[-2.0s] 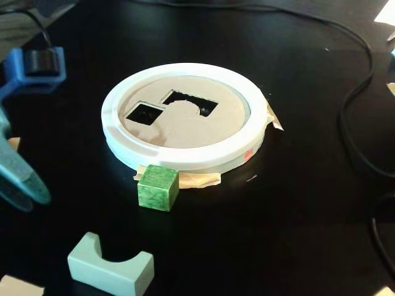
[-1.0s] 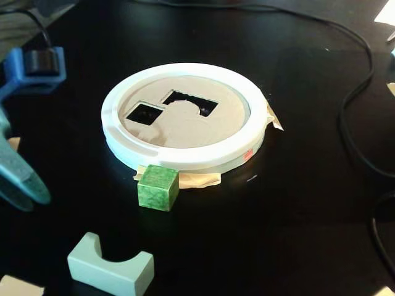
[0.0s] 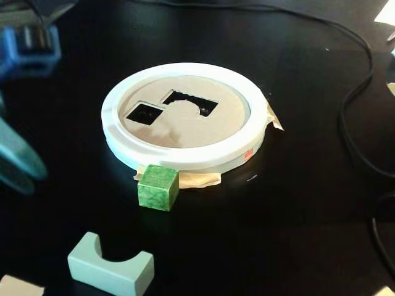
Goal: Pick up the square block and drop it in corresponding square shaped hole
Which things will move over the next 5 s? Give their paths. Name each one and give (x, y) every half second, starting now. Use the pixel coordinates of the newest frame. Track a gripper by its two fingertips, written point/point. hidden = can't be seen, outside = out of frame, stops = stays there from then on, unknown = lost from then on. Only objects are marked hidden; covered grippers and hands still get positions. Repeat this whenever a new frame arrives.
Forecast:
green cube block: (158, 188) (158, 188) (158, 188) (158, 188) (152, 186) (143, 184) (136, 172) (131, 126) (120, 84) (133, 90) (139, 102)
gripper: (45, 204)/(58, 191) (54, 148)/(68, 125) (121, 144)/(163, 137) (134, 181)/(179, 185) (127, 193)/(171, 200) (127, 193)/(156, 198) (127, 193)/(149, 197) (123, 139)/(146, 138) (109, 69)/(129, 66) (130, 100)/(150, 100) (130, 115)/(150, 115)

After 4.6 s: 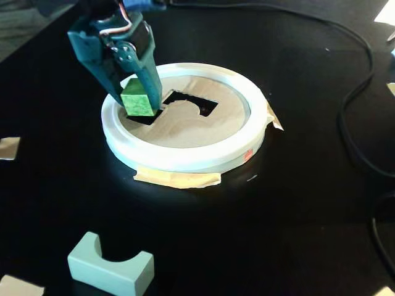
green cube block: (139, 97) (139, 103) (144, 105) (144, 105) (144, 105) (144, 107) (145, 110) stops
gripper: (131, 108)/(151, 108) (130, 115)/(150, 115) (131, 114)/(169, 114) (129, 111)/(171, 110) (122, 123)/(165, 126) (151, 97)/(194, 93) (141, 110)/(184, 109) (140, 114)/(183, 114) (141, 122)/(183, 124) (147, 134)/(189, 137) (127, 122)/(173, 127)

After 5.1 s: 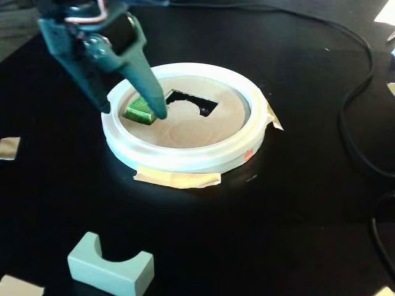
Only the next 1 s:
gripper: (114, 115)/(160, 120) (19, 150)/(48, 146) (32, 186)/(59, 164)

